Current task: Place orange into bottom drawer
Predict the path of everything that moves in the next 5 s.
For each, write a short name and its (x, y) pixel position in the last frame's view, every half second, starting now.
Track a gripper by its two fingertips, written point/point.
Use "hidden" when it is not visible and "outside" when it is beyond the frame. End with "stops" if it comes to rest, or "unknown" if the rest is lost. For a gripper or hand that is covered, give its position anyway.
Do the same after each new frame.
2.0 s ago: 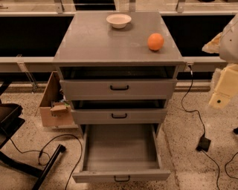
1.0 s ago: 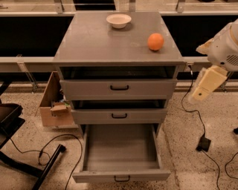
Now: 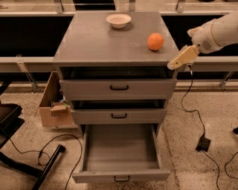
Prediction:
orange: (156, 42) (156, 42) (156, 42) (156, 42) (156, 42) (156, 42) (155, 42) (155, 42) (162, 39) (172, 36) (181, 32)
robot gripper: (170, 66)/(188, 32) (165, 57)/(186, 27) (160, 53)/(182, 28) (154, 51)/(177, 30) (149, 49)/(171, 30) (146, 48)/(165, 32) (146, 47)/(159, 36) (147, 46)/(158, 37) (153, 44)/(165, 34) (161, 42)/(174, 30) (169, 40)/(184, 25)

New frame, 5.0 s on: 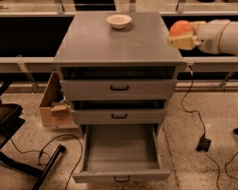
orange: (181, 32) (165, 83) (156, 99) (148, 107) (129, 120) (112, 131) (102, 137) (104, 138) (113, 140) (118, 142) (123, 143)
robot gripper: (169, 40)/(184, 25) (155, 90)/(168, 75) (147, 107)/(159, 92) (139, 115)/(151, 100) (120, 128)/(131, 113) (105, 139)/(115, 124) (95, 144)/(105, 131) (98, 145)/(107, 132) (107, 147)/(115, 135) (112, 148)/(120, 137) (117, 149)/(125, 139)

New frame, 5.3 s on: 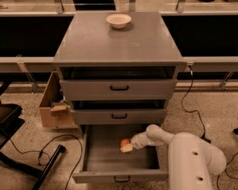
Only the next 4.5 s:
orange: (126, 144) (126, 147) (127, 150) (127, 151) (127, 151) (126, 151) stops
robot gripper: (121, 150)/(129, 140) (121, 153)/(129, 144) (122, 155)/(130, 146) (123, 156)/(130, 147) (122, 156)/(130, 147) (121, 159)/(132, 144) (123, 161)/(135, 145) (130, 164)/(142, 144) (138, 167)/(149, 143) (143, 169)/(154, 143)

